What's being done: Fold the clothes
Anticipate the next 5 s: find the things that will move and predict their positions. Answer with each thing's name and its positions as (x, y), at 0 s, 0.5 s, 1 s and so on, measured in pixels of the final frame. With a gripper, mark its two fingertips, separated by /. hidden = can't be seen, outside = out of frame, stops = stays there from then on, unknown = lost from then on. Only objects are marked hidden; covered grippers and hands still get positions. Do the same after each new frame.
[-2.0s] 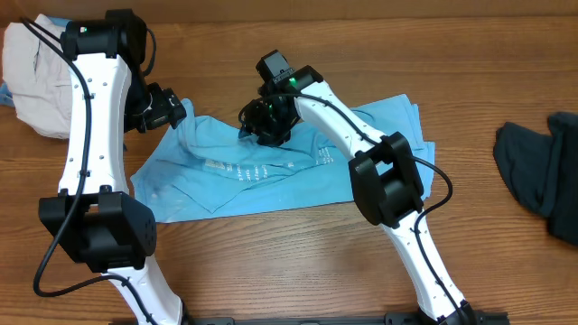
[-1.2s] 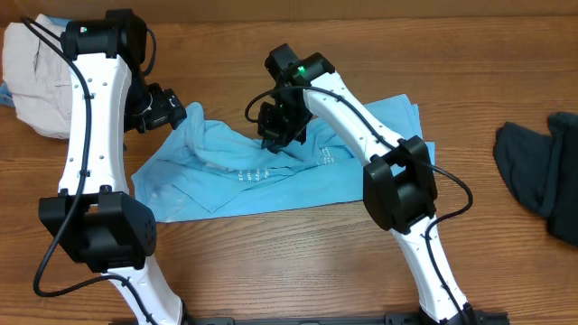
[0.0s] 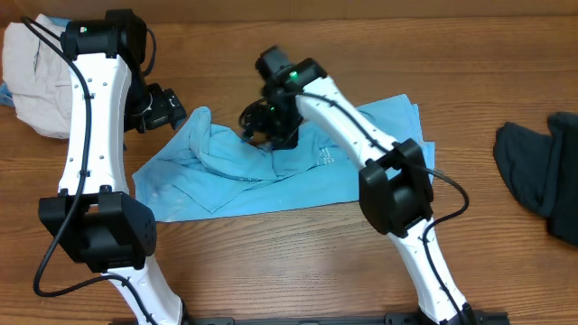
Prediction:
robot's left gripper: (128, 149)/(174, 129) (127, 149)/(173, 129) (85, 164)/(129, 136) (85, 164)/(129, 136) (85, 164)/(129, 136) (85, 163)/(130, 136) (85, 163)/(130, 136) (85, 163)/(130, 136) (74, 170)/(117, 139) (188, 153)/(230, 142) (193, 155)/(232, 152)
robot's right gripper: (244, 142)/(272, 148) (241, 146)/(249, 148) (263, 142)/(283, 149) (271, 139)/(288, 146) (240, 161)/(262, 167) (244, 155)/(244, 156) (260, 195)/(265, 195) (225, 143)/(262, 141) (209, 152)/(240, 153) (402, 66)/(431, 89) (427, 61)/(456, 86)

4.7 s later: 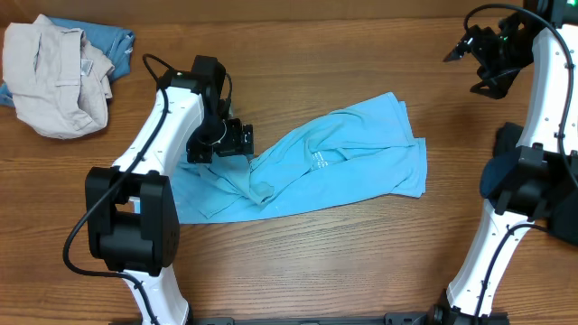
light blue T-shirt: (288, 167) (288, 167) (288, 167) (288, 167) (288, 171) (288, 174) (287, 175) (282, 168) (277, 160) (283, 152) (286, 151)
robot's left gripper: (211, 161)/(249, 154) (192, 154)/(229, 151) (203, 160)/(221, 159) (205, 159)/(206, 159) (159, 195)/(160, 195) (157, 191)/(180, 186) (215, 207)/(215, 207) (207, 193)/(208, 193) (182, 162)/(185, 160) (158, 123)/(168, 118) (162, 147)/(201, 136)
robot's right gripper: (444, 62)/(470, 89) (426, 61)/(456, 86) (425, 63)/(455, 88) (425, 63)/(455, 88) (422, 63)/(453, 88) (409, 75)/(414, 79) (370, 126)/(371, 126) (365, 133)/(365, 133) (368, 129)/(368, 129) (416, 119)/(416, 119) (361, 107)/(375, 114)

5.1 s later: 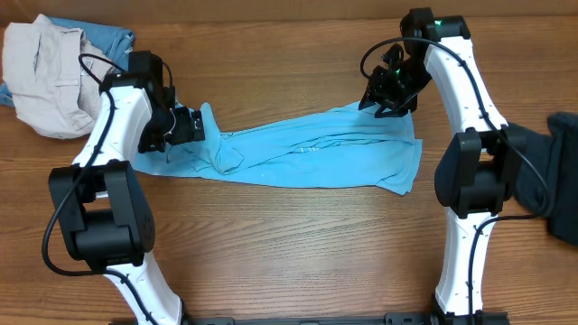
light blue T-shirt: (286, 151) (287, 151) (279, 155) (269, 159) (268, 160) (272, 156) (278, 149) (283, 141) (320, 145) (319, 146) (308, 148)
robot's left gripper: (163, 147)/(201, 138) (183, 136)/(200, 134) (177, 157)/(177, 157) (125, 176)/(161, 168) (178, 159)/(178, 159) (189, 182)/(189, 182) (188, 169)/(190, 168) (229, 144)/(233, 142) (201, 123)/(211, 118) (208, 139)/(211, 139) (166, 151)/(192, 149)
robot's right gripper: (361, 109)/(376, 116) (361, 112)/(377, 119) (361, 111)/(377, 118) (373, 117)/(376, 118) (314, 131)/(315, 131) (339, 127)/(341, 128) (356, 130)/(358, 130) (403, 126)/(403, 127) (419, 133)/(419, 133) (401, 133)/(401, 133) (417, 132)/(418, 132)

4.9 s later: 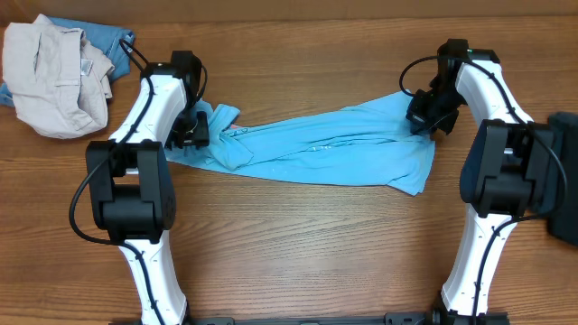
light blue T-shirt: (309, 148) (306, 148) (304, 148) (302, 148) (318, 147) (335, 145) (346, 144) (332, 144) (320, 144) stops
robot's left gripper: (172, 149)/(196, 147) (147, 148)/(182, 145) (158, 141)/(200, 128) (162, 141)/(204, 128) stops
robot's right gripper: (413, 132)/(413, 133) (445, 134)/(445, 134) (431, 118)/(466, 143) (412, 137)/(443, 162) (401, 131)/(431, 153) (419, 142)/(419, 143) (459, 132)/(460, 132) (375, 145)/(381, 146) (404, 136)/(432, 148) (375, 164)/(382, 167) (387, 133)/(425, 152)

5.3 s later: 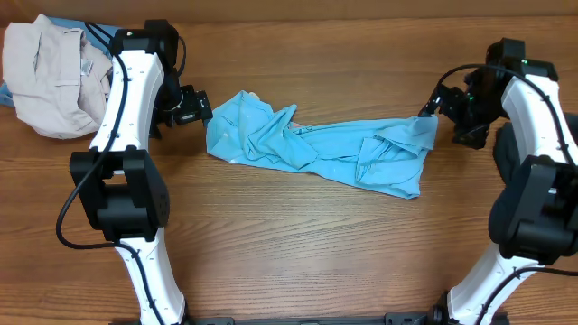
robot's left gripper: (163, 138)/(204, 125) (163, 138)/(204, 125) (163, 138)/(204, 125) (163, 139)/(204, 126) (163, 139)/(204, 126) (164, 138)/(205, 124) (164, 139)/(206, 125) (164, 139)/(206, 126) (164, 140)/(206, 126) (164, 138)/(206, 125) (170, 149)/(210, 137)
robot's right gripper: (418, 116)/(451, 139) (399, 133)/(418, 146) (400, 126)/(410, 133) (405, 122)/(405, 122) (368, 114)/(389, 125) (373, 162)/(392, 173) (366, 174)/(382, 180) (381, 189)/(382, 189) (369, 159)/(407, 174) (409, 124)/(445, 143) (386, 139)/(416, 158)

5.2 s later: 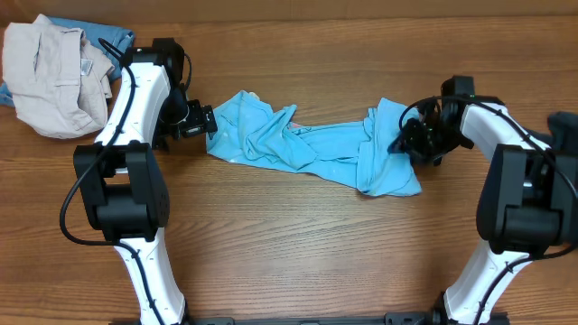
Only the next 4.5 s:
light blue T-shirt: (317, 146) (354, 148) (321, 144) (324, 144) stops
robot's left gripper: (170, 150)/(210, 137) (170, 151)/(210, 139) (170, 152)/(210, 140) (170, 152)/(210, 140) (169, 154)/(210, 142) (170, 154)/(210, 143) (169, 156)/(210, 144) (196, 143)/(232, 129) (232, 141)/(259, 125) (249, 132)/(276, 115)
robot's right gripper: (389, 151)/(398, 157) (442, 151)/(443, 151) (369, 153)/(370, 153) (334, 152)/(364, 159) (351, 171)/(356, 173) (353, 130)/(360, 134) (345, 125)/(349, 127) (372, 82)/(408, 102) (373, 107)/(413, 122) (373, 113)/(413, 128)

